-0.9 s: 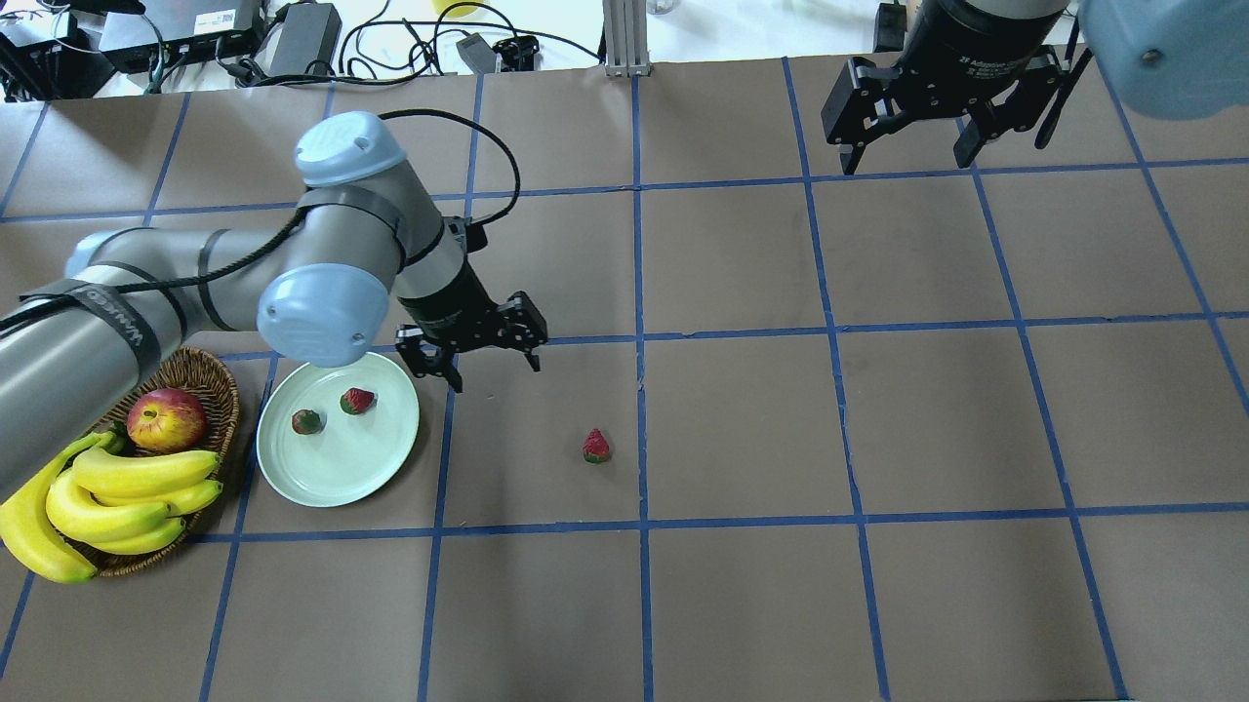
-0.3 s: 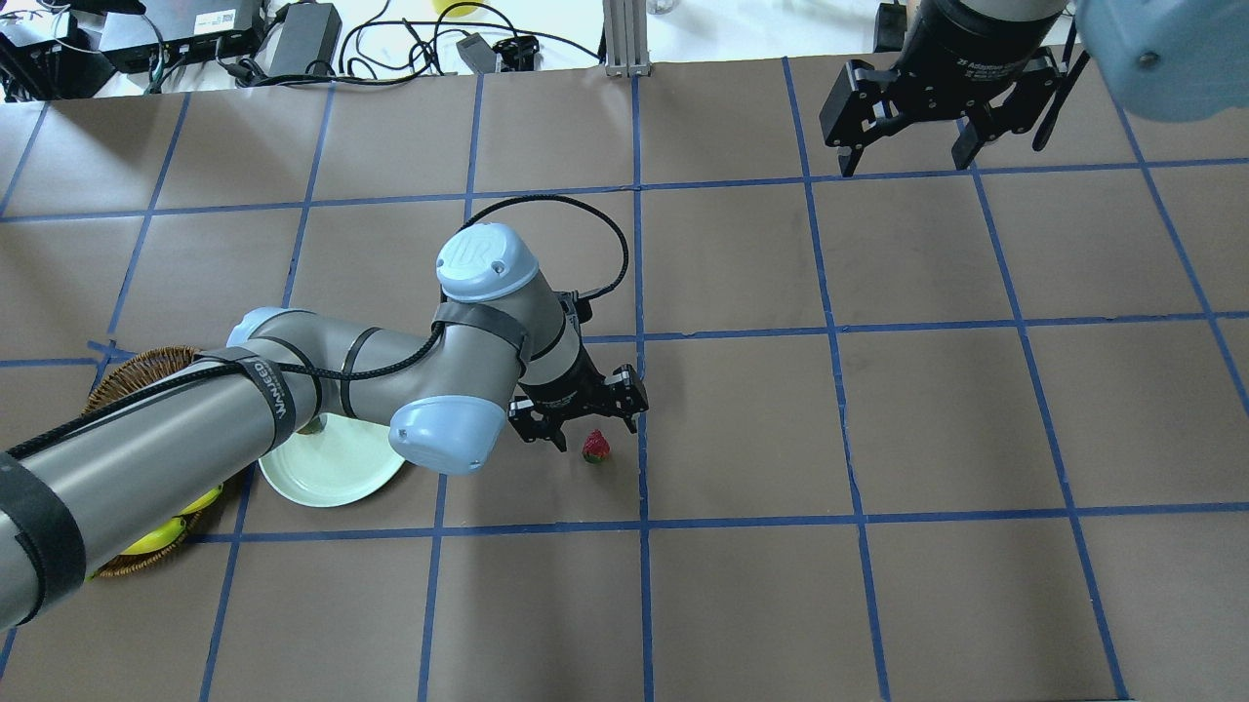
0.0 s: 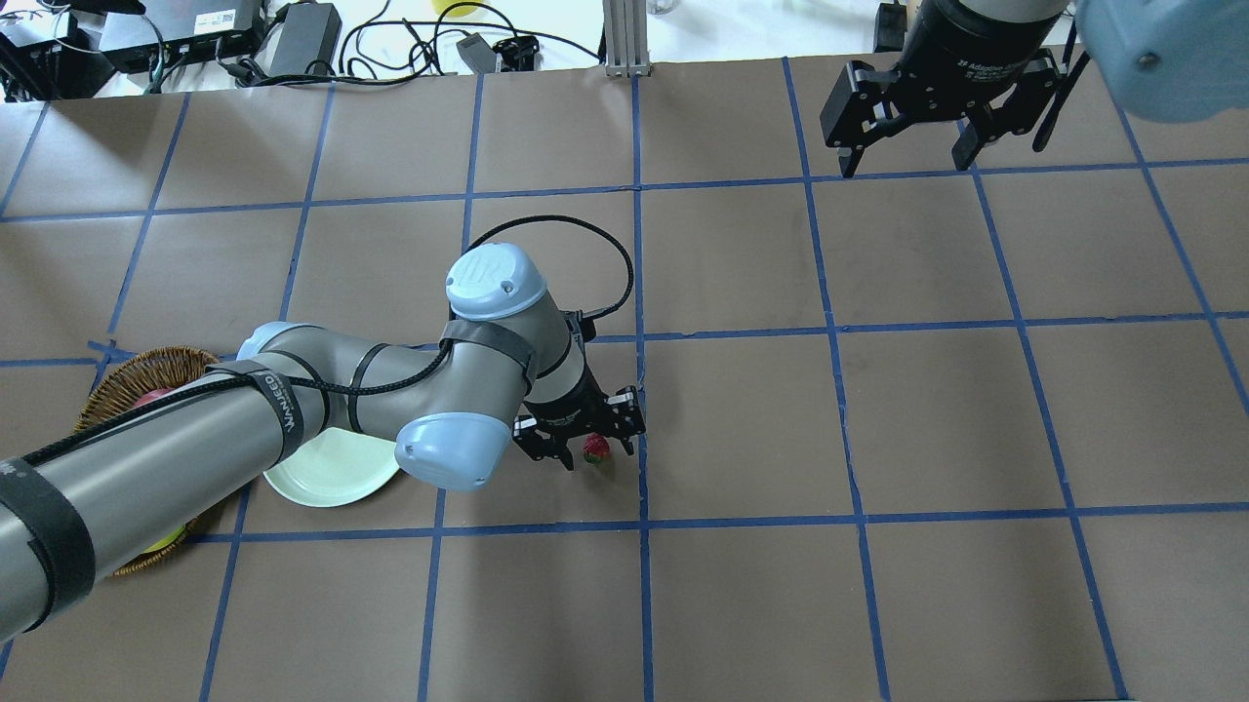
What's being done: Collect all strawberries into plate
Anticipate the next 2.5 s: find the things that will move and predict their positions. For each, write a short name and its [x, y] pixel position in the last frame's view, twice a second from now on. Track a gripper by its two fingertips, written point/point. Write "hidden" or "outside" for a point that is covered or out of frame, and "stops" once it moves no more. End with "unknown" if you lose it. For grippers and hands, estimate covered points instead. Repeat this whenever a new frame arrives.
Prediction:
red strawberry: [595, 447] [582, 431] [523, 366] [408, 376] [372, 408] [394, 425]
robot's left gripper: [570, 461]/[631, 445] [594, 453]/[616, 447] [521, 380]/[544, 374] [379, 371]/[403, 366] [336, 416]/[362, 409] [290, 368]/[367, 348]

